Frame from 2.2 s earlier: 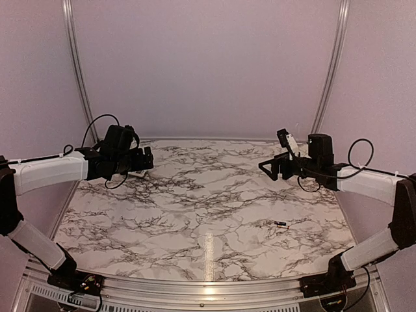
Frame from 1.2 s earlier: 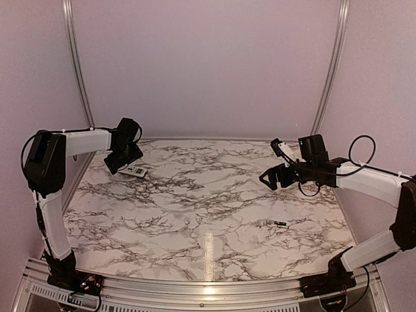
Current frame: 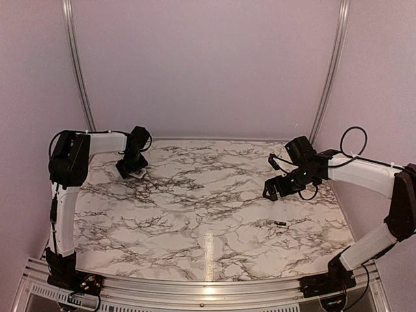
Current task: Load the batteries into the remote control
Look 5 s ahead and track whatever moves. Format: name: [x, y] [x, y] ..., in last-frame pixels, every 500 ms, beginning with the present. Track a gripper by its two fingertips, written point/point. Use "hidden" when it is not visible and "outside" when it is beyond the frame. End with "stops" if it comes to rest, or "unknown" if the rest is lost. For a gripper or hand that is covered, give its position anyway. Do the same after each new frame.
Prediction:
grey remote control: [133, 172] [151, 186] [173, 202] [182, 215] [188, 225] [189, 228] hidden hidden hidden hidden hidden
robot's left gripper: [125, 175]/[138, 168] [143, 177]/[154, 174] [168, 199]/[179, 199] [185, 212]/[193, 212] [187, 229]/[195, 227] [189, 234]/[198, 230] [190, 235]/[200, 230] [187, 237]/[198, 232] [186, 236]/[197, 231] [185, 236]/[199, 230] [177, 190]/[194, 176]
robot's right gripper: [263, 196]/[284, 189] [263, 193]/[282, 188] [257, 193]/[274, 186] [236, 209]/[247, 189] [209, 243]/[211, 215] [192, 253]/[189, 230] [186, 250]/[182, 232] [189, 247]/[184, 231] [189, 243]/[185, 231] [187, 239]/[185, 233] [192, 221]/[191, 214]

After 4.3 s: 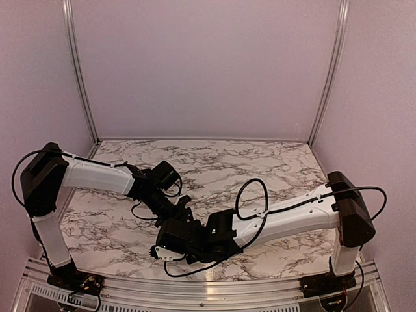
grey remote control: hidden hidden [218, 175] [228, 149] [227, 154] [219, 165] [215, 172] [217, 175] [218, 179] [217, 190] [213, 209]
grey battery cover: hidden hidden hidden [225, 149] [218, 161] [209, 173] [206, 180] [208, 183] [210, 187] [210, 198] [208, 219]
robot's left gripper: [186, 236]/[197, 232] [183, 210]/[202, 198] [160, 158]/[176, 144] [152, 151]/[164, 147] [175, 158]/[188, 169] [197, 163]/[213, 189] [207, 172]/[216, 187] [210, 175]/[219, 190] [209, 179]/[220, 195] [182, 174]/[194, 202] [192, 209]/[192, 232]
robot's right gripper: [187, 239]/[185, 233] [189, 232]/[188, 226] [207, 187]/[209, 181] [232, 144]/[236, 142] [237, 156]/[239, 155] [228, 164]/[230, 164] [226, 169]/[227, 168] [222, 171]/[225, 171] [221, 175]/[222, 175] [220, 185]/[221, 185] [214, 204]/[215, 205]

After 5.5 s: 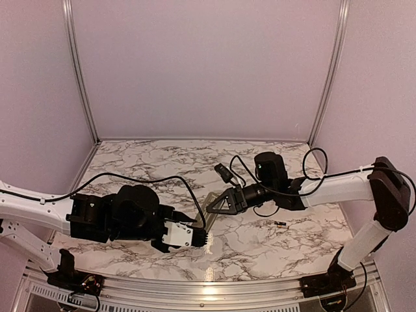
grey remote control: [207, 214] [203, 217] [202, 220] [202, 219] [202, 220] [198, 218] [198, 218] [200, 218] [204, 220] [214, 213] [217, 209]
grey battery cover: [202, 222] [198, 225] [198, 227] [197, 228] [197, 228] [193, 226] [193, 227] [194, 230] [196, 251] [202, 265] [213, 273]
robot's left gripper: [196, 222]/[194, 235] [195, 226]/[193, 240] [196, 231]/[193, 244] [196, 231]/[194, 241] [196, 230]/[194, 240] [194, 230]/[192, 236] [192, 229]/[191, 235] [191, 225]/[190, 233] [191, 218]/[190, 234] [181, 191]/[190, 211] [183, 191]/[198, 206]
robot's right gripper: [207, 210]/[208, 211] [203, 214]/[204, 215] [203, 216]/[203, 217] [201, 217]/[202, 218] [201, 217]/[201, 218] [199, 214]/[200, 215] [199, 214]/[200, 214] [202, 212]/[202, 214] [206, 214]/[207, 215] [219, 200]/[220, 203] [222, 201]/[223, 203]

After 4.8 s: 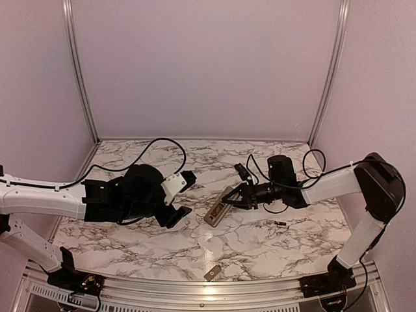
grey remote control: [220, 206] [211, 215] [210, 218] [210, 218] [210, 217] [206, 217] [205, 216] [205, 214] [206, 211] stops
robot's left gripper: [177, 192]/[190, 210] [196, 201]/[211, 213] [203, 213]/[211, 219] [203, 216]/[211, 221] [204, 218]/[208, 221] [199, 219]/[203, 221] [199, 217]/[203, 219] [198, 216]/[202, 218] [200, 213]/[203, 215] stops
robot's right gripper: [223, 200]/[224, 202] [213, 208]/[214, 209] [212, 211]/[212, 212] [212, 212]/[213, 213] [212, 211]/[213, 211] [227, 197]/[233, 196] [256, 219]/[270, 212] [260, 216]/[274, 206] [274, 225]/[289, 215] [275, 230]/[290, 220] [277, 230]/[291, 221]

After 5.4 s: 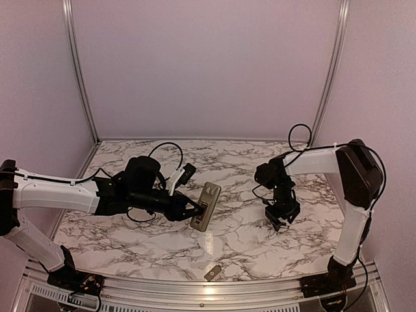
grey remote control: [205, 207] [204, 204] [203, 204] [202, 204] [199, 200] [196, 195] [185, 184] [181, 183] stops
black battery: [280, 223] [280, 223] [280, 225] [281, 227] [277, 227] [272, 226] [237, 219] [210, 217] stops
robot's left gripper: [199, 208]/[202, 210] [198, 206]/[201, 208] [197, 207]/[200, 209] [196, 206]/[199, 208] [195, 205]/[198, 207] [190, 198]/[193, 199] [178, 185]/[181, 186] [175, 187]/[178, 187] stops
robot's right gripper: [277, 230]/[289, 223] [275, 231]/[287, 224] [275, 231]/[284, 226] [277, 231]/[282, 227] [276, 231]/[280, 228] [270, 229]/[272, 228] [227, 220]/[228, 219] [208, 221]/[214, 216] [219, 221]/[230, 212] [255, 230]/[268, 218] [272, 233]/[288, 221]

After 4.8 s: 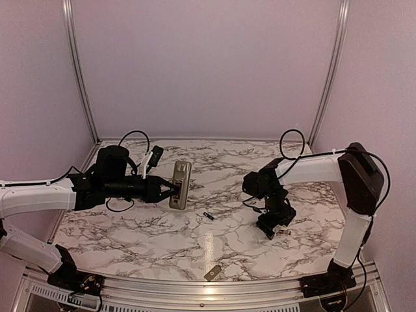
grey remote control: [180, 185] [181, 185] [181, 186] [180, 185] [179, 183] [177, 183] [175, 183] [173, 183] [184, 186] [194, 188] [203, 190]
light-coloured battery: [285, 232] [285, 232] [285, 232] [285, 233] [284, 234] [263, 230] [242, 225] [224, 222] stops
robot's left gripper: [175, 189]/[178, 189] [176, 189]/[179, 189] [176, 189]/[179, 190] [175, 188]/[178, 188] [174, 187]/[177, 187] [170, 187]/[173, 188] [168, 187]/[171, 187] [168, 188]/[171, 188] [173, 188]/[176, 189] [189, 192]/[192, 193] [199, 193]/[202, 195]
robot's right gripper: [270, 238]/[286, 225] [280, 226]/[293, 219] [278, 234]/[291, 227] [279, 237]/[288, 232] [282, 236]/[284, 235] [240, 224]/[241, 223] [222, 225]/[228, 221] [215, 211]/[228, 203] [229, 163]/[249, 153] [222, 164]/[235, 155] [208, 178]/[214, 175]

